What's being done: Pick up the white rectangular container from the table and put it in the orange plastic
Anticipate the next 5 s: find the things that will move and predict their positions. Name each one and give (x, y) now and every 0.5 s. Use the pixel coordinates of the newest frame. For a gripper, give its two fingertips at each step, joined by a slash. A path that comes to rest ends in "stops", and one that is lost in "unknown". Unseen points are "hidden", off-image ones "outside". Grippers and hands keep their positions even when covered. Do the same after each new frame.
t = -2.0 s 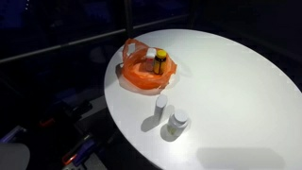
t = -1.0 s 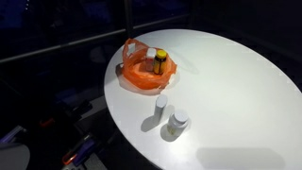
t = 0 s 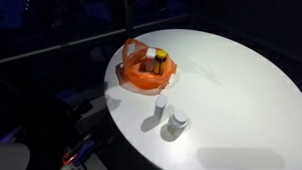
white rectangular container: (160, 110) (160, 110) (160, 110) (160, 110) (160, 110) (160, 110) (160, 110) (160, 110) (157, 109) (157, 108) (158, 90)
gripper: (160, 10)/(133, 7) (174, 32)/(148, 25) (174, 35)/(149, 27) (173, 54)/(148, 44) (172, 74)/(146, 63) (173, 88)/(147, 77) (173, 98)/(147, 86) (170, 107)/(145, 94) (162, 109)/(149, 102) (160, 108)/(151, 103) (162, 90)/(152, 86)

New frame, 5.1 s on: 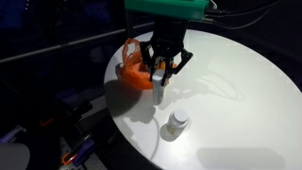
white rectangular container: (159, 87) (153, 63) (148, 51) (147, 53) (152, 60) (158, 65) (160, 68) stops
gripper: (162, 86)/(152, 82) (156, 58)/(146, 55) (151, 46)/(142, 44) (149, 51)/(140, 49) (155, 57)/(147, 54) (162, 63)/(154, 60) (163, 67)/(155, 64) (170, 65)/(151, 58) (176, 58)/(155, 50) (184, 39)/(164, 29) (188, 14)/(167, 4)

